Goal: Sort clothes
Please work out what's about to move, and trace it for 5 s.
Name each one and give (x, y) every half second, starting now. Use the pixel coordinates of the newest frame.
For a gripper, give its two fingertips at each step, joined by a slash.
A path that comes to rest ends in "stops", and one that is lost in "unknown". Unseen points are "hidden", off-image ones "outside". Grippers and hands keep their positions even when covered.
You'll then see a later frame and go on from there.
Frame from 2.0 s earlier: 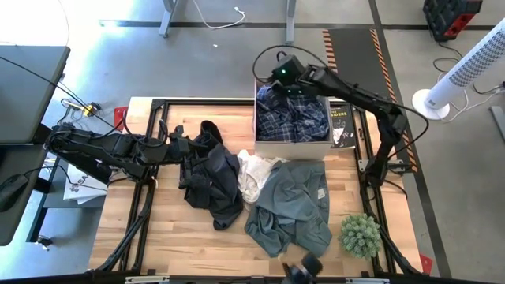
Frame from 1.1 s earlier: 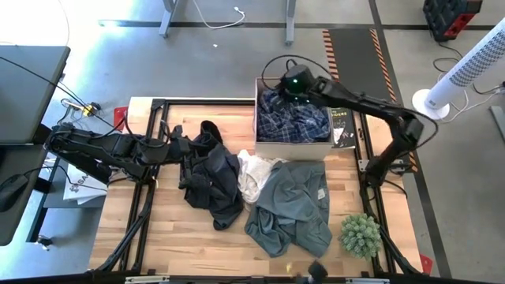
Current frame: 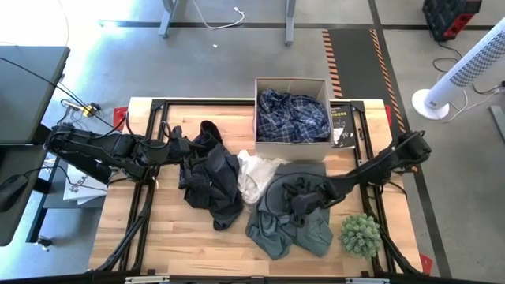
grey-green trousers: (290, 208) (288, 207) (280, 162) (296, 110) (282, 144) (284, 143) (285, 143) (285, 152) (285, 160) stops
robot's right gripper: (287, 213)/(289, 201) (281, 197)/(281, 196) (294, 112)/(295, 110) (321, 22)/(323, 21) (287, 121)/(287, 120) (293, 125)/(297, 121) (294, 68)/(301, 64) (284, 125)/(289, 122) (288, 102)/(293, 99) (267, 106)/(272, 103) (273, 113)/(277, 110)

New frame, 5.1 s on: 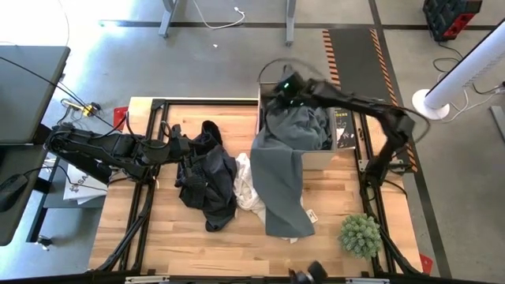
grey-green trousers: (285, 162) (285, 160) (286, 158) (289, 143) (294, 121) stops
robot's left gripper: (204, 144)/(207, 154) (203, 145)/(206, 155) (203, 145)/(206, 155) (203, 145)/(206, 155) (203, 145)/(206, 155) (203, 145)/(206, 155) (203, 145)/(206, 154) (203, 145)/(206, 154) (205, 151)/(209, 160) (208, 161)/(212, 171) (204, 150)/(205, 150)
robot's right gripper: (276, 102)/(281, 98) (287, 160)/(290, 154) (293, 188)/(297, 185) (284, 154)/(284, 153) (293, 83)/(293, 83) (301, 136)/(301, 136) (300, 119)/(304, 116) (271, 116)/(275, 113) (274, 127)/(278, 124) (265, 118)/(268, 113) (264, 151)/(267, 146)

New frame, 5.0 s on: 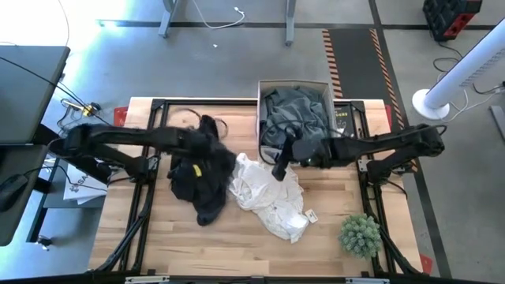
dark navy garment: (203, 172) (212, 160) (219, 152) (219, 163) (227, 147) (273, 92) (319, 72) (311, 93) (290, 113) (292, 118) (293, 120)
robot's left gripper: (204, 150)/(205, 150) (188, 106)/(188, 106) (207, 123)/(207, 124) (215, 145)/(215, 146) (180, 113)/(183, 118) (178, 122)/(180, 127) (191, 135)/(193, 139) stops
robot's right gripper: (264, 151)/(267, 146) (255, 148)/(258, 142) (233, 153)/(235, 139) (208, 155)/(210, 143) (224, 119)/(224, 118) (289, 51)/(289, 50) (348, 18)/(348, 18) (299, 56)/(299, 56) (287, 119)/(287, 119) (287, 118)/(289, 116) (274, 88)/(279, 84)

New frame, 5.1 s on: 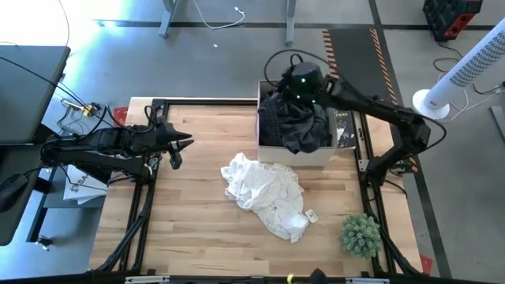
robot's right gripper: (272, 89)/(276, 85) (292, 117)/(297, 116) (290, 101)/(295, 99) (273, 127)/(277, 125) (276, 114)/(280, 109) (285, 144)/(287, 140) (287, 143)/(289, 140) (281, 111)/(283, 107) (297, 112)/(301, 111) (298, 106)/(302, 105) (275, 149)/(278, 144)

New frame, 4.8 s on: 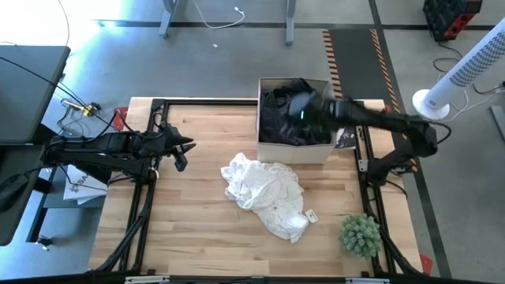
white sock: (297, 228) (297, 228) (297, 228) (297, 228) (294, 155) (290, 109) (283, 105) (275, 101) stops
robot's right gripper: (286, 118)/(289, 115) (265, 194)/(266, 189) (293, 227)/(294, 219) (292, 233)/(291, 227) (276, 184)/(277, 183) (288, 95)/(288, 94) (269, 90)/(269, 90) (266, 95)/(271, 91) (269, 105)/(274, 101) (270, 109)/(275, 105) (266, 121)/(271, 114)

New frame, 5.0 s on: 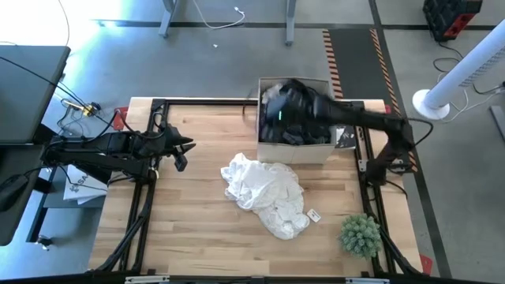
white sock: (312, 216) hidden hidden hidden hidden hidden (317, 105) stops
robot's right gripper: (266, 121)/(271, 114) (290, 220)/(292, 212) (294, 218)/(295, 216) (286, 185)/(286, 185) (311, 91)/(312, 91) (307, 109)/(307, 109) (302, 110)/(307, 107) (293, 94)/(301, 91) (292, 115)/(298, 114) (281, 112)/(287, 107) (263, 199)/(265, 190)

